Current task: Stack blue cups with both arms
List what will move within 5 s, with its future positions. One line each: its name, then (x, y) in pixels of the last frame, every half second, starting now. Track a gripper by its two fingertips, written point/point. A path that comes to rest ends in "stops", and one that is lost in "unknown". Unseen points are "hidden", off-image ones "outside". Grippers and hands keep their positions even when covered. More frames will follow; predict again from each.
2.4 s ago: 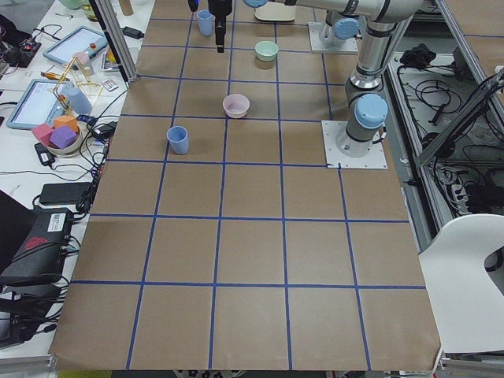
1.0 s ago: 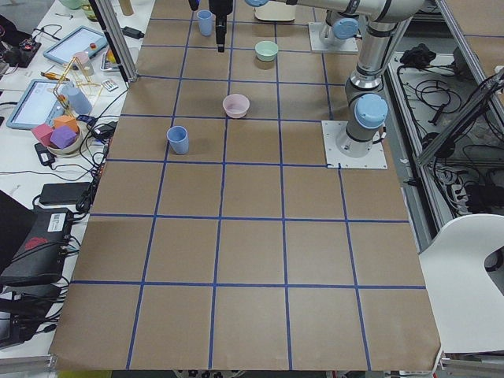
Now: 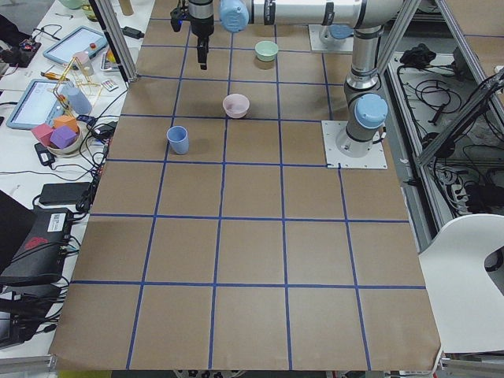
blue cup: (178, 140) (178, 140) (178, 140) (178, 140) (180, 130) (184, 104) (189, 78) (192, 68) stops
right gripper: (203, 69)/(202, 63) (189, 102)/(188, 96) (176, 132)/(175, 126) (177, 131)/(176, 126) (180, 120)/(179, 116) (184, 94)/(183, 91) (188, 68)/(188, 65) (191, 59)/(191, 56) (188, 58)/(189, 54) (183, 59)/(184, 54) (186, 54)/(187, 49)

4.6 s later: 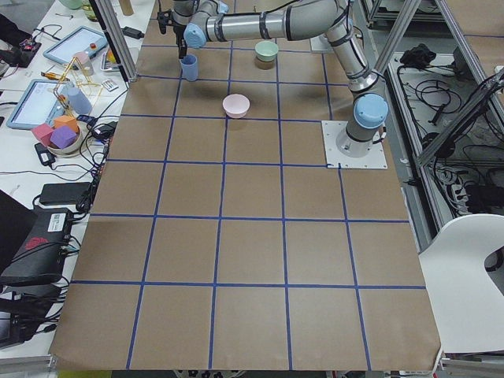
blue cup: hidden (200, 24) (197, 31) (195, 38) (190, 42) (187, 45) (187, 47) (187, 52) (187, 58) stops
right gripper: (182, 59)/(184, 54) (187, 53)/(188, 49) (213, 52)/(213, 47) (242, 51)/(241, 46) (238, 58)/(238, 53) (234, 63)/(235, 57) stops
left gripper: outside (199, 17)/(199, 13) (197, 22)/(197, 19) (195, 29)/(194, 26) (190, 33)/(189, 30) (187, 37)/(186, 34) (187, 38)/(187, 35) (186, 41)/(187, 36) (185, 44)/(187, 37) (192, 23)/(193, 18) outside

